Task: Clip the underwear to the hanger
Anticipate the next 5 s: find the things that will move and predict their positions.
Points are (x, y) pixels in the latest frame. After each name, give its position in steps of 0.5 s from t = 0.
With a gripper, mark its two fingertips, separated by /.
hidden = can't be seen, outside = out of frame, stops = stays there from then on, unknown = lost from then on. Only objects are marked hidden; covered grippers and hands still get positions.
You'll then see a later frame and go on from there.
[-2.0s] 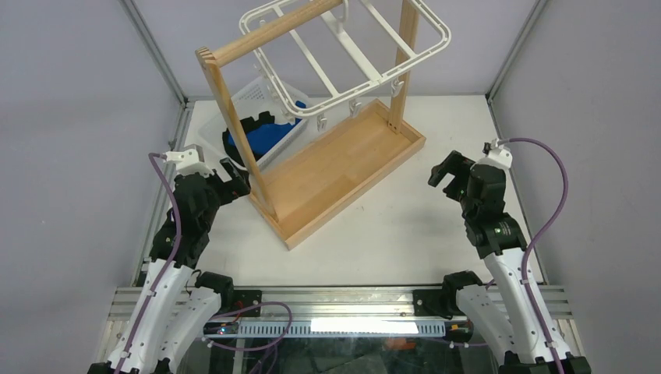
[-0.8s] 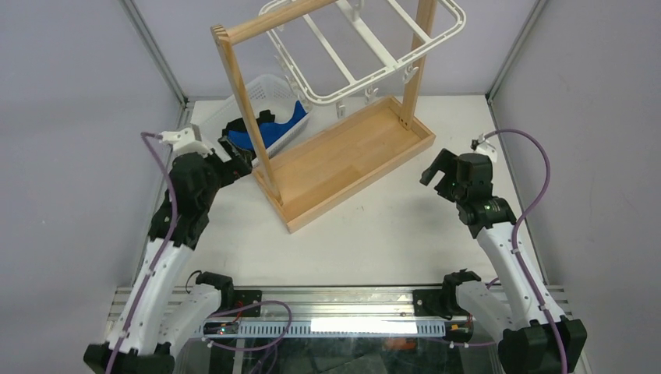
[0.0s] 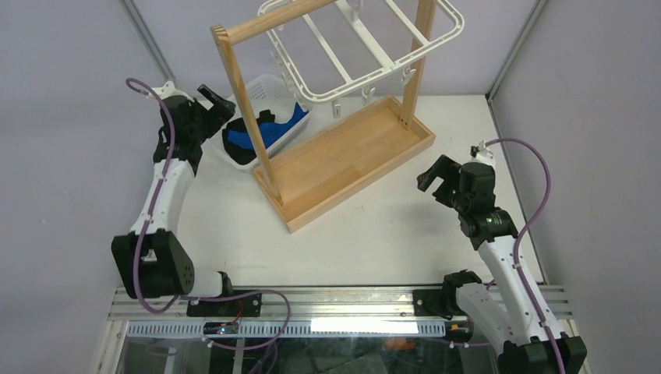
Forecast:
blue underwear: (268, 130) (268, 130) (268, 130) (270, 130) (261, 119) (247, 103) (211, 119) (192, 155) (194, 174) (198, 176) (216, 177)
white clip hanger: (359, 29) (357, 29) (360, 29) (358, 29) (356, 29) (356, 29) (360, 29) (358, 29) (358, 29) (355, 22) (349, 12)
wooden rack with tray base: (329, 119) (329, 119) (329, 119) (329, 119) (329, 119) (329, 119) (329, 119) (329, 119) (329, 119) (328, 112) (326, 102)
white plastic basket: (255, 121) (255, 121) (255, 121) (256, 122) (257, 122) (257, 121) (256, 121) (256, 121) (256, 120) (249, 114) (239, 106)
black garment: (250, 136) (250, 136) (250, 136) (251, 137) (252, 137) (253, 137) (253, 137) (253, 136) (253, 136) (246, 127) (235, 116)
robot's left gripper: (215, 123)/(235, 104) (260, 99)/(281, 89) (276, 117)/(298, 112) (281, 127)/(301, 125) (290, 125)/(291, 124) (252, 88)/(253, 88) (198, 83)/(198, 83) (166, 120)/(166, 119) (174, 147)/(175, 147) (181, 148)/(182, 148) (194, 150)/(195, 149)
robot's right gripper: (420, 177)/(446, 191) (415, 186)/(440, 199) (413, 190)/(438, 202) (411, 194)/(435, 206) (409, 198)/(432, 210) (411, 193)/(435, 206) (413, 186)/(437, 198) (372, 196)/(397, 194) (321, 224)/(344, 211) (302, 210)/(325, 199) (295, 195)/(317, 186)

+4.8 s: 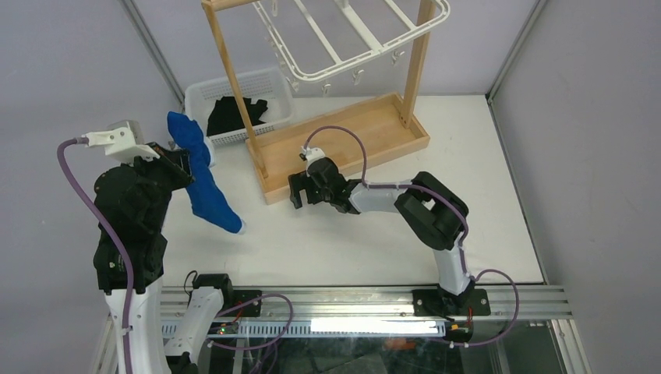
blue underwear: (203, 175) (234, 180) (277, 186) (316, 182) (336, 184) (341, 191) (398, 175) (375, 192) (333, 216) stops
robot's left gripper: (187, 149)/(187, 148) (222, 155)/(222, 155) (281, 166)/(282, 166) (330, 166)/(330, 166) (337, 165)/(337, 165) (335, 163)/(336, 165) (342, 138)/(355, 144) (284, 140)/(307, 143) (265, 169)/(292, 166) (298, 204)/(323, 206) (319, 223)/(342, 229)
robot's right gripper: (293, 196)/(316, 187) (323, 183)/(345, 174) (347, 180)/(372, 172) (350, 200)/(364, 180) (341, 190)/(352, 179) (349, 180)/(349, 180) (403, 127)/(403, 127) (344, 182)/(344, 181) (309, 231)/(323, 211) (365, 193)/(384, 190) (368, 212)/(387, 211)

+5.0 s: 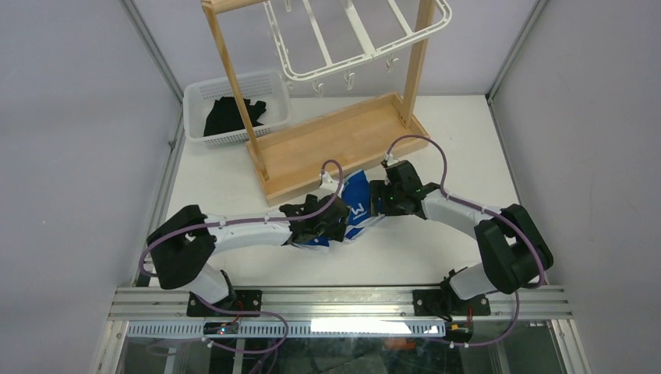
blue underwear: (333, 216) (333, 216) (333, 216) (333, 216) (332, 215) (337, 216) (343, 217) stops
robot's left gripper: (319, 223)/(341, 230) (314, 208)/(340, 215) (325, 200)/(341, 208) (320, 205)/(332, 211) (323, 207)/(323, 207) (308, 193)/(308, 193) (306, 199)/(307, 199) (299, 187)/(304, 187) (290, 185)/(305, 184) (317, 224)/(317, 224) (317, 230)/(317, 230)
robot's right gripper: (368, 212)/(387, 211) (367, 211)/(384, 210) (367, 213)/(384, 213) (366, 214)/(383, 214) (368, 215)/(381, 214) (393, 215)/(393, 215) (401, 213)/(415, 217) (369, 211)/(371, 211) (383, 221)/(384, 222) (378, 218)/(382, 218) (376, 217)/(376, 217)

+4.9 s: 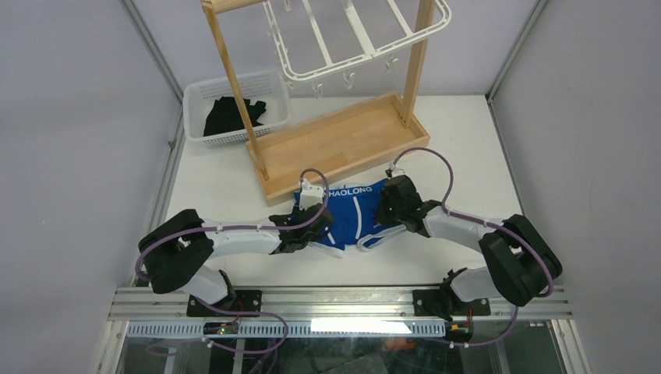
blue underwear: (345, 218) (353, 232) stops
robot's left gripper: (314, 228)/(315, 228) (325, 252)/(326, 253) (314, 222)/(314, 222) (307, 219)/(307, 219) (304, 218)/(304, 218) (304, 217)/(304, 217) (305, 194)/(312, 194) (300, 192)/(307, 192) stops
robot's right gripper: (375, 217)/(375, 217) (387, 223)/(392, 224) (384, 201)/(385, 201) (383, 196)/(383, 196) (389, 194)/(389, 194) (393, 194)/(394, 195) (384, 176)/(396, 175) (392, 95)/(410, 86) (361, 3)/outside (326, 12)/(347, 1) outside

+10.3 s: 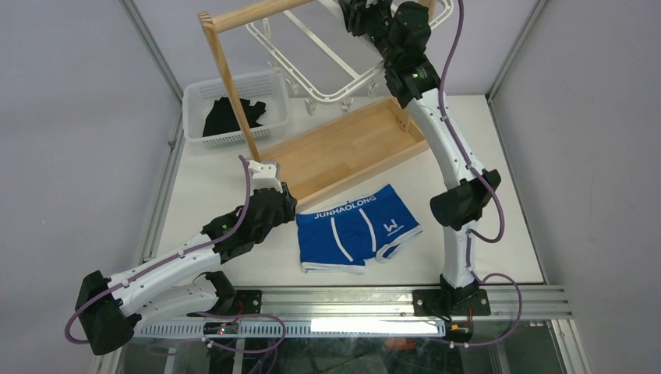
white clip hanger: (349, 27) (347, 29) (344, 28) (341, 29) (336, 36) (350, 55) (375, 105) (388, 116) (401, 128) (398, 130) (395, 133)
robot's left gripper: (290, 201)/(295, 200) (289, 201)/(295, 201) (287, 201)/(293, 201) (287, 201)/(293, 201) (287, 202)/(293, 201) (288, 202)/(293, 202) (281, 197)/(287, 196) (280, 196)/(287, 195) (279, 192)/(292, 191) (283, 192)/(296, 192) (285, 191)/(296, 191)
robot's right gripper: outside (342, 8)/(350, 4) (343, 6)/(345, 5) (335, 1)/(337, 1) (334, 0)/outside (349, 24)/(351, 23) (370, 88)/(372, 87) (386, 108)/(387, 108) (399, 114)/(401, 114) (393, 115)/(395, 115) (389, 117)/(391, 117)

